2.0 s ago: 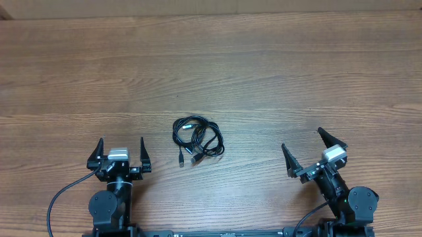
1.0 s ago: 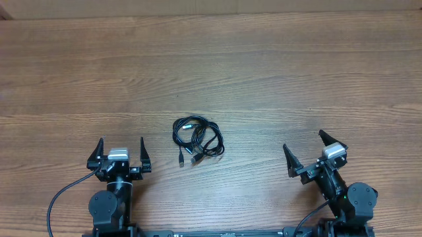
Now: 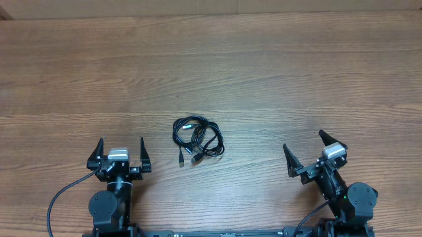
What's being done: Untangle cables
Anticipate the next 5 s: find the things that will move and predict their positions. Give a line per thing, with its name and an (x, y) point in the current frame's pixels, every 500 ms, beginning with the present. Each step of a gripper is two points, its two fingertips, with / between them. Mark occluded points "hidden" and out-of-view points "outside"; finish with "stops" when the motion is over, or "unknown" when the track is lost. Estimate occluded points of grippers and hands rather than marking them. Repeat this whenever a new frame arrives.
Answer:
robot's left gripper: (105, 140)/(141, 139) (105, 140)/(141, 139) (104, 139)/(141, 138) (107, 138)/(144, 138) (110, 138)/(146, 139) (115, 128)/(149, 130) (120, 124)/(152, 125) (126, 123)/(157, 126) (126, 123)/(157, 127) (131, 122)/(161, 126) (131, 121)/(162, 126)

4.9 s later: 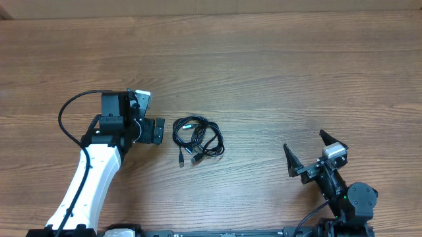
robot's left gripper: (131, 121)/(162, 126) (131, 121)/(162, 126) (131, 121)/(162, 125) (131, 121)/(162, 125) (131, 121)/(162, 125) (131, 121)/(162, 125) (132, 119)/(163, 124) (146, 119)/(174, 125) (155, 120)/(181, 127) (162, 121)/(187, 129) (163, 122)/(186, 129)

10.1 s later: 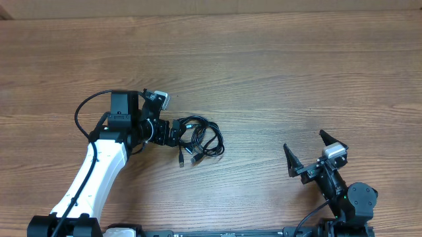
robot's left gripper: (159, 122)/(185, 129) (158, 122)/(184, 129) (156, 124)/(182, 130) (154, 128)/(181, 134) (152, 130)/(179, 132) (156, 136)/(181, 136) (160, 132)/(188, 131) (159, 131)/(186, 129) (160, 130)/(184, 128) (159, 132)/(184, 133) (160, 132)/(179, 134)

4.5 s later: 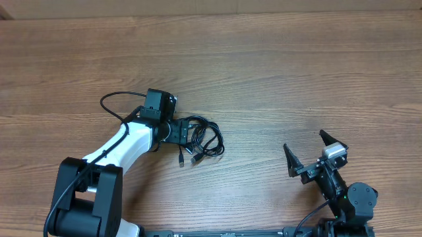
black cable bundle: (198, 138) (196, 136) (194, 135) (200, 125) (213, 111) (217, 121) (224, 126) (226, 125) (225, 119) (223, 113) (219, 116)
robot's left gripper: (159, 132)/(184, 133) (160, 132)/(179, 134) (167, 130)/(172, 131) (173, 134)/(173, 134) (189, 96)/(189, 96) (195, 102)/(195, 102) (201, 102)/(201, 102) (200, 94)/(200, 94) (197, 90)/(197, 90) (197, 90)/(197, 90) (193, 94)/(193, 94)
robot's right gripper: (286, 146)/(319, 132) (286, 146)/(319, 132) (286, 146)/(319, 132) (286, 146)/(319, 132) (286, 146)/(319, 132) (288, 143)/(320, 130) (286, 151)/(314, 134) (287, 143)/(315, 140) (276, 129)/(296, 134) (262, 131)/(281, 125) (249, 129)/(266, 114)

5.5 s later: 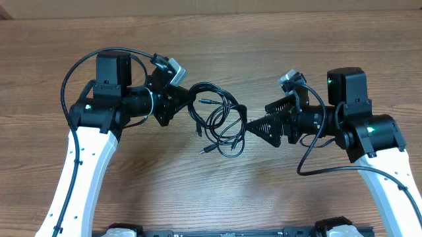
black cable bundle: (219, 118) (226, 130) (232, 129) (238, 129) (243, 131) (246, 124) (244, 119) (242, 114) (239, 108) (240, 106) (249, 90)
robot's left gripper: (193, 97)/(193, 97) (204, 105)/(204, 106) (213, 100)/(213, 100) (221, 106)/(221, 106) (224, 109)/(224, 109) (227, 107)/(227, 107) (226, 104)/(226, 104) (223, 99)/(223, 99) (211, 95)/(211, 96) (200, 94)/(200, 94) (192, 91)/(206, 96)
robot's right gripper: (249, 127)/(265, 110) (253, 119)/(270, 91) (243, 124)/(258, 93) (244, 115)/(262, 86) (248, 110)/(265, 85) (254, 102)/(257, 96) (255, 99)/(255, 99) (260, 91)/(260, 91) (266, 86)/(266, 86) (274, 81)/(274, 81) (280, 79)/(280, 79)

